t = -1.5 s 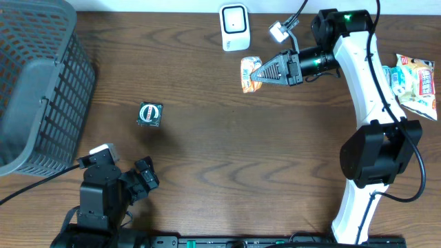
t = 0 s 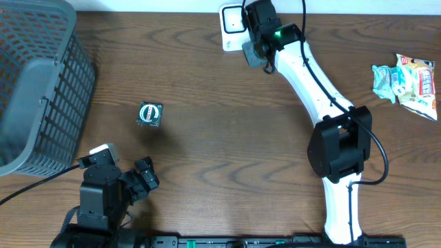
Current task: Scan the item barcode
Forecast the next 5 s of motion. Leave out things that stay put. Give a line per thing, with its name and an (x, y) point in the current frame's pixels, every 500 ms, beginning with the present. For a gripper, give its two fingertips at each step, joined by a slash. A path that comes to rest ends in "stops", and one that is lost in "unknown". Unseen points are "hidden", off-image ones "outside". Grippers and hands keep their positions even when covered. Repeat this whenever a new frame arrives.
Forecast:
small orange and white packet: hidden hidden (226, 10) hidden hidden hidden (387, 63) hidden hidden hidden (415, 85)
robot's right gripper: (259, 49)/(259, 49) outside (239, 10)/(239, 10) (238, 14)/(238, 14) (242, 9)/(242, 9) (360, 30)/(360, 30) (399, 65)/(399, 65) (426, 68)/(432, 69) (400, 61)/(426, 66) (266, 47)/(292, 49) (167, 75)/(191, 64)

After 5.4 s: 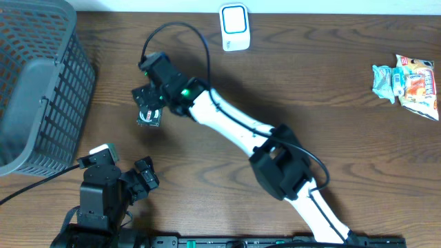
dark green square box with white ring logo: (150, 114) hidden hidden (151, 115) (168, 108) (172, 110) (185, 112) (183, 107) (184, 109) (186, 110) (190, 104)
robot's right gripper: (137, 97)/(163, 85) (133, 110)/(159, 103) (141, 114)/(166, 111) (152, 116)/(175, 114) (175, 100)/(202, 97) (169, 112)/(196, 105) (187, 112)/(213, 106) (179, 101)/(202, 93) (164, 107)/(185, 97) (198, 118)/(216, 110) (196, 92)/(212, 88)

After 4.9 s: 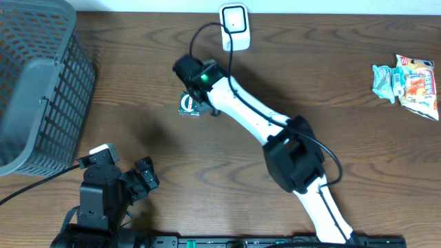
dark green square box with white ring logo: (190, 104) hidden hidden hidden (198, 105) (201, 105) (216, 106) (228, 106) stops
robot's right gripper: (208, 102)/(227, 97) (177, 88)/(177, 88) (180, 114)/(180, 114) (216, 100)/(216, 100) (176, 81)/(176, 81) (189, 103)/(189, 103) (232, 115)/(232, 115) (210, 81)/(218, 80) (211, 88)/(213, 88) (218, 98)/(218, 98) (215, 101)/(215, 101)

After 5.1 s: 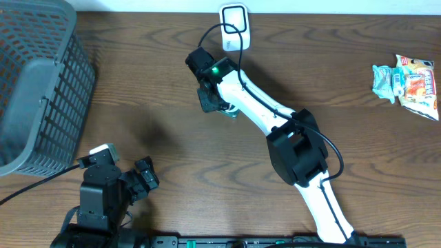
dark green square box with white ring logo: (229, 107) (243, 112) (249, 111) (249, 111) (249, 111) (249, 111) (249, 111) (249, 111) (248, 113) (247, 113) (243, 115)
robot's right gripper: (219, 105)/(219, 105) (260, 118)/(260, 118) (226, 94)/(255, 87) (231, 97)/(260, 83) (222, 92)/(250, 89) (235, 93)/(260, 106) (238, 94)/(261, 114) (240, 103)/(260, 121) (240, 106)/(259, 124) (238, 108)/(254, 120) (238, 112)/(253, 120)

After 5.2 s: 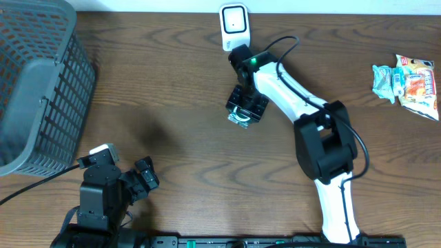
dark green square box with white ring logo: (240, 116) (235, 100) (230, 84) (230, 85) (232, 87) hidden hidden (231, 92) stops
robot's right gripper: (231, 112)/(247, 120) (220, 82)/(229, 98) (224, 73)/(229, 91) (224, 74)/(229, 92) (225, 78)/(233, 92) (237, 72)/(255, 75) (232, 26)/(251, 29) outside (223, 34)/(245, 30) (208, 54)/(237, 41) (216, 90)/(240, 71)

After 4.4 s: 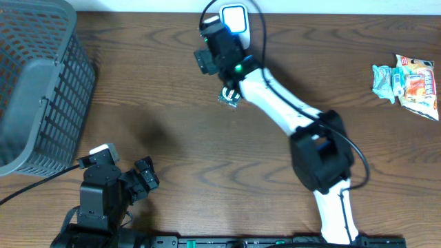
robot's right gripper: (203, 53)/(230, 41) (216, 81)/(241, 64) (217, 95)/(237, 73) (222, 106)/(237, 88) (226, 109)/(239, 94) (223, 103)/(236, 88) (224, 105)/(234, 94) (222, 81)/(233, 72) (220, 16)/(236, 10) outside (225, 5)/(241, 1)

